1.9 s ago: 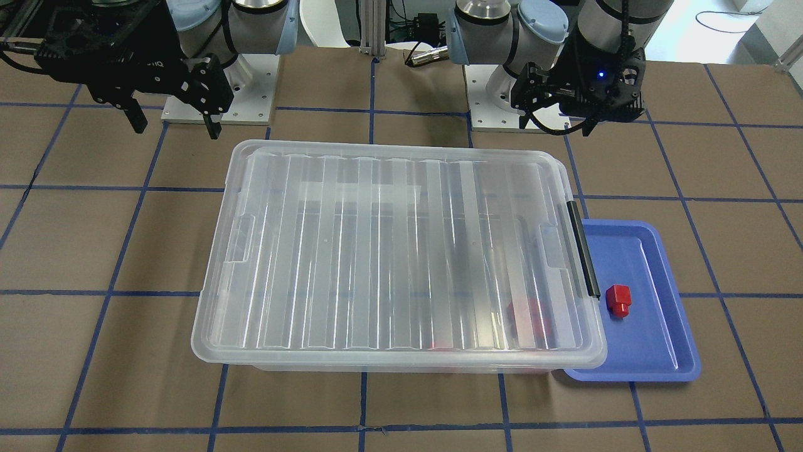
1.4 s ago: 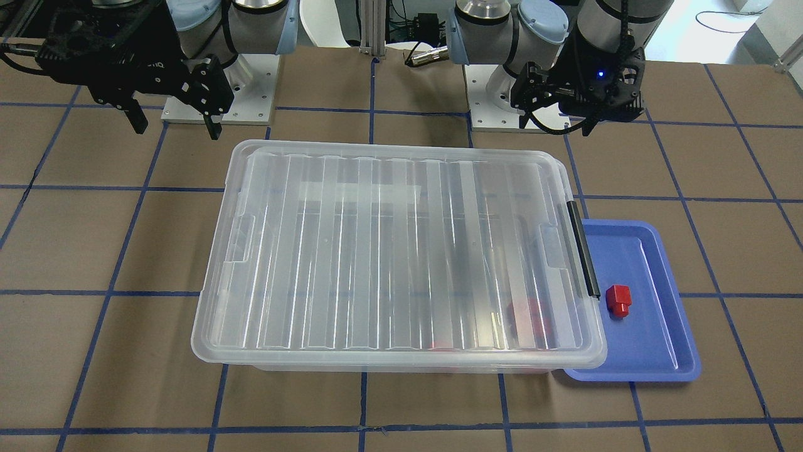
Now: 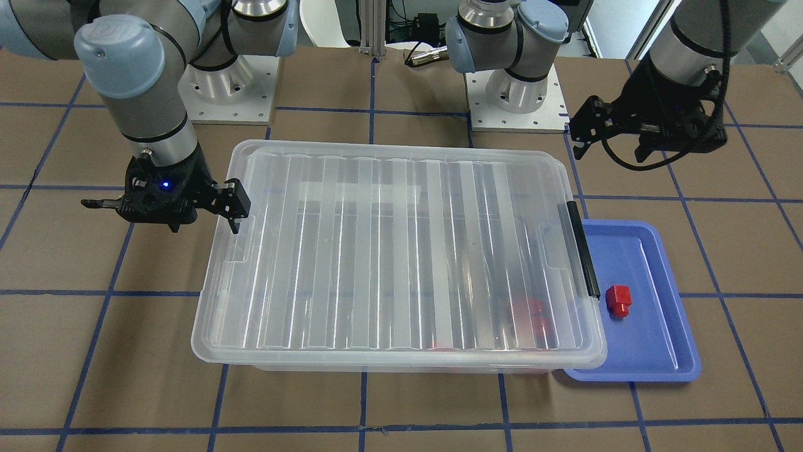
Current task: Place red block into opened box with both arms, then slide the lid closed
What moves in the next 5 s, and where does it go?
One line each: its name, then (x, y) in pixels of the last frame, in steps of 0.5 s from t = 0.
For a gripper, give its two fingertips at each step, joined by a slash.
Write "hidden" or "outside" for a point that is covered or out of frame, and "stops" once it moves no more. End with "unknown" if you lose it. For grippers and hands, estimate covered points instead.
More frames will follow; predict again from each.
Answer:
red block: (619, 300) (619, 300) (619, 300) (619, 300) (619, 300) (619, 300) (619, 300) (646, 296) (677, 292) (650, 281) (598, 265)
clear plastic lid: (398, 252) (385, 252) (372, 252) (338, 250) (315, 248) (294, 246) (272, 244) (262, 243) (252, 242) stops
robot's left gripper: (634, 160)/(577, 156) (695, 210)/(641, 203) (690, 258)/(640, 251) (677, 282)/(630, 275) (656, 293)/(613, 286) (644, 297)/(603, 289) (635, 302)/(600, 295) (631, 304)/(615, 301) (669, 299)/(651, 296) (698, 265)/(676, 261) (634, 252)/(612, 248)
robot's right gripper: (234, 228)/(180, 227) (233, 232)/(178, 231) (205, 234)/(149, 235) (172, 233)/(113, 235) (145, 231)/(85, 234) (124, 228)/(63, 230) (107, 225)/(45, 227) (86, 220)/(24, 222) (82, 213)/(19, 215) (48, 151)/outside (51, 104)/outside

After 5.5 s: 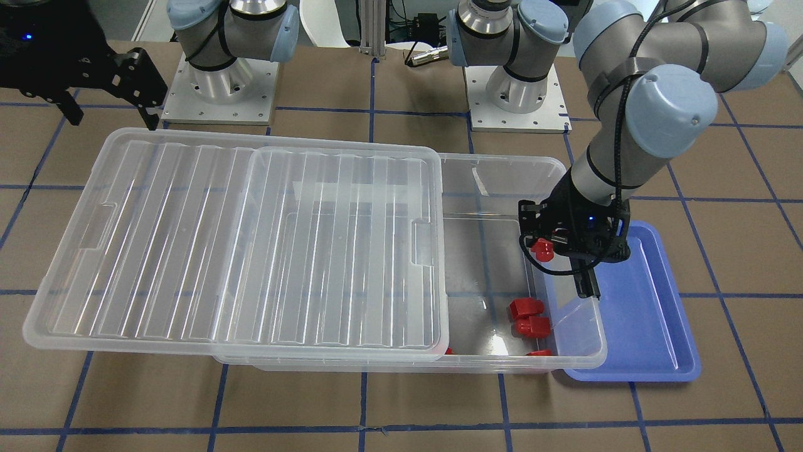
red block: (542, 249) (524, 257) (506, 266) (499, 271) (495, 276) stops
robot's left gripper: (549, 245)/(529, 242) (522, 248)/(504, 245) (506, 260)/(490, 258) (501, 270)/(485, 267) (499, 274)/(483, 272) (497, 278)/(481, 275) (507, 280)/(472, 275) (522, 275)/(477, 268) (552, 238)/(500, 231) (574, 186)/(517, 179) (567, 160)/(511, 154)
robot's right gripper: (152, 126)/(81, 120) (174, 132)/(104, 123) (173, 132)/(102, 123) (173, 131)/(102, 123) (173, 131)/(102, 123) (173, 132)/(103, 123) (172, 128)/(102, 120) (172, 131)/(101, 124) (103, 137)/(28, 132) (43, 160)/outside (63, 204)/(1, 207)

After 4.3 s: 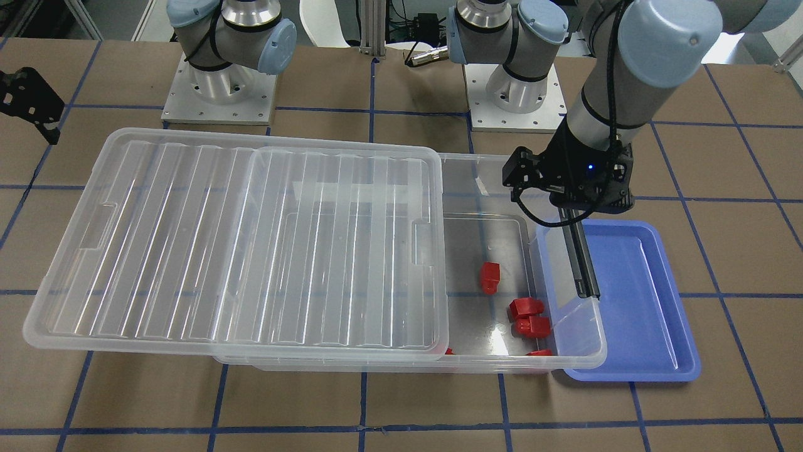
clear plastic lid: (250, 242) (251, 242) (252, 242) (260, 243) (286, 245) (313, 247) (342, 249) (370, 250) (386, 251) (391, 252) (395, 252)
robot's left gripper: (570, 206)/(515, 199) (569, 167)/(513, 161) (563, 159)/(508, 153) (559, 158)/(505, 152) (559, 157)/(505, 152) (559, 157)/(505, 151) (562, 155)/(508, 150) (565, 149)/(510, 145) (565, 149)/(510, 144) (565, 153)/(510, 148) (567, 156)/(513, 151)
robot's right gripper: (55, 141)/outside (53, 194)/outside (70, 207)/(10, 211) (83, 209)/(25, 210) (108, 213)/(52, 213) (136, 217)/(81, 218) (168, 220)/(112, 225) (198, 222)/(142, 227) (212, 222)/(157, 228) (210, 223)/(153, 229) (189, 184)/(125, 189)

